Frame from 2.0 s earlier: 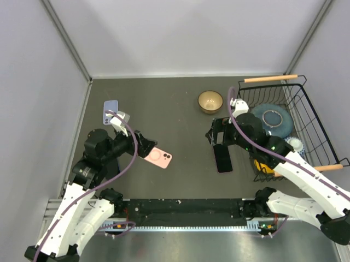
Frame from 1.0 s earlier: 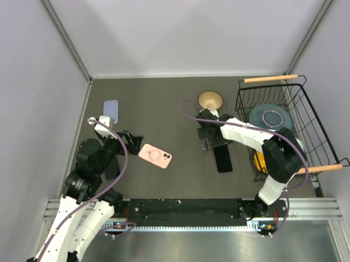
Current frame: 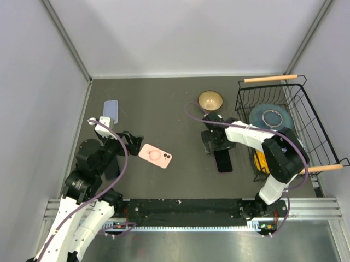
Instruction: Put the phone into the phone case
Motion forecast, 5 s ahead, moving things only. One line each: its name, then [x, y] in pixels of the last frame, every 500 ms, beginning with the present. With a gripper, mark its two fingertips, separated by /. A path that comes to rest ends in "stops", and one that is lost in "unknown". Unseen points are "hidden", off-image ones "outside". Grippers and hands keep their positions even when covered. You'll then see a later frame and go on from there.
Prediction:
pink phone case: [155, 156] [155, 156] [155, 156] [155, 156] [155, 156] [155, 156] [155, 156] [155, 156] [156, 156] [161, 158] [173, 161]
black phone: [223, 158] [220, 160] [218, 161] [215, 159] [203, 152] stops
robot's left gripper: [124, 134]/[142, 136] [125, 134]/[143, 136] [125, 134]/[143, 137] [140, 141]/[155, 147] [149, 138]/[157, 157] [159, 146]/[158, 165] [164, 148]/[160, 166] [168, 147]/[163, 163] [166, 150]/[163, 164] [170, 146]/[169, 161] [178, 152]/[178, 171]
robot's right gripper: [210, 153]/[227, 149] [207, 155]/[223, 150] [210, 160]/[226, 154] [207, 157]/[219, 153] [195, 148]/[208, 147] [197, 134]/[214, 132] [205, 135]/[222, 134] [208, 137]/[225, 135] [210, 137]/[227, 134] [210, 137]/[224, 132] [201, 149]/[208, 137]

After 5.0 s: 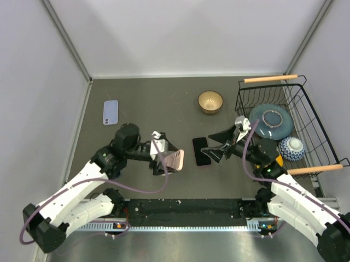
pink phone case: [173, 160] [178, 165] [178, 168] [177, 164] [179, 156] [184, 156] [185, 157] [179, 163] [182, 165] stops
robot's left gripper: [178, 152]/[177, 170] [182, 153]/[178, 172] [181, 154]/[176, 174] [178, 149]/[176, 173] [147, 125]/[164, 136] [120, 127]/[142, 129] [118, 127]/[140, 128] stops
robot's right gripper: [202, 148]/[208, 136] [187, 169]/[187, 153] [182, 168]/[180, 153] [179, 159]/[179, 159] [187, 152]/[187, 152] [186, 157]/[186, 157] [184, 157]/[184, 157] [184, 163]/[184, 163] [190, 156]/[201, 155] [197, 150]/[213, 147] [195, 151]/[211, 148]

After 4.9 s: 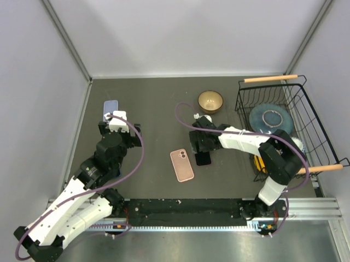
black phone: [202, 151] [202, 151] [203, 151] [202, 152] [199, 154] [199, 154] [198, 154] [199, 155] [194, 154] [184, 160] [183, 164]
robot's right gripper: [195, 151]/[211, 148] [195, 151]/[210, 148] [197, 151]/[210, 148] [198, 151]/[210, 148] [196, 150]/[207, 147] [192, 157]/[208, 151] [191, 157]/[206, 151] [193, 157]/[204, 152] [189, 155]/[201, 150] [178, 163]/[190, 158] [176, 165]/[188, 161]

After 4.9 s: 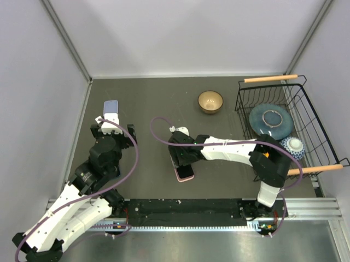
pink phone case: [182, 165] [182, 165] [182, 165] [182, 165] [181, 165] [179, 166] [178, 166] [177, 166] stops
black phone: [183, 164] [182, 164] [182, 165] [182, 165] [181, 165] [179, 165] [178, 165] [177, 166] stops
robot's left gripper: [110, 128]/[132, 128] [110, 128]/[132, 128] [112, 128]/[134, 128] [142, 142]/[159, 142] [154, 152]/[166, 151] [163, 159]/[171, 158] [167, 162]/[171, 161] [168, 164]/[170, 163] [168, 165]/[169, 165] stops
robot's right gripper: [176, 165]/[188, 161] [175, 165]/[189, 161] [174, 162]/[190, 158] [184, 162]/[194, 159] [184, 167]/[190, 166] [181, 167]/[186, 166] [177, 167]/[187, 165] [174, 166]/[184, 166] [173, 165]/[180, 166] [177, 166]/[178, 166] [178, 166]/[178, 166]

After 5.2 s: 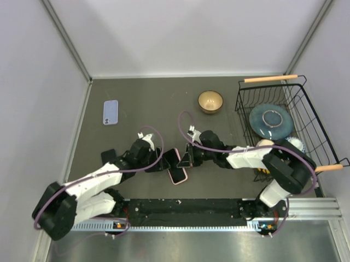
pink phone case: [175, 166] [176, 172] [178, 178] [178, 180] [178, 179] [178, 176] [178, 175] [176, 170] [177, 167] [175, 161] [174, 156]
black phone: [175, 166] [176, 172] [178, 178] [178, 180] [178, 179] [178, 176] [178, 175] [176, 170] [177, 167] [175, 161] [174, 156]
robot's left gripper: [160, 167]/[170, 166] [156, 146]/[167, 151] [170, 163]/[172, 166] [174, 166]/[175, 167] [168, 162]/[173, 167] [168, 161]/[170, 163] [168, 162]/[169, 163] [165, 157]/[169, 159] [165, 154]/[165, 154] [164, 154]/[167, 155] [167, 155]/[170, 157]
robot's right gripper: [178, 166]/[178, 166] [180, 170]/[180, 170] [183, 177]/[182, 177] [183, 180]/[183, 180] [182, 175]/[182, 174] [183, 174]/[183, 174] [181, 172]/[180, 170] [178, 165]/[178, 165] [179, 162]/[179, 162] [179, 160]/[179, 160] [178, 151]/[178, 151]

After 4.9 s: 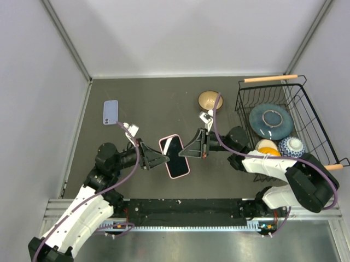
pink phone case: [174, 157] [174, 155] [173, 161] [174, 162] [175, 161] [174, 157] [174, 154] [179, 149] [184, 144] [188, 140] [190, 141]
black phone: [174, 157] [174, 155] [173, 161] [174, 162] [175, 161] [174, 157] [174, 154] [179, 148] [184, 143] [188, 140] [190, 140]
robot's left gripper: [166, 155]/[169, 157] [171, 155]/[171, 156] [171, 164]/[171, 164] [171, 165]/[171, 165] [172, 163]/[173, 163] [172, 159]/[172, 159] [169, 155]/[172, 157] [147, 148]/[161, 149] [138, 150]/[154, 149] [134, 151]/[151, 149] [131, 151]/[148, 148]
robot's right gripper: [178, 152]/[178, 152] [177, 149]/[177, 149] [178, 147]/[179, 141] [177, 147]/[177, 147] [177, 148]/[179, 145] [178, 156]/[179, 155] [179, 153]/[179, 153] [189, 142]/[189, 142] [189, 139]/[190, 139] [192, 137]/[194, 138] [200, 131]/[200, 131]

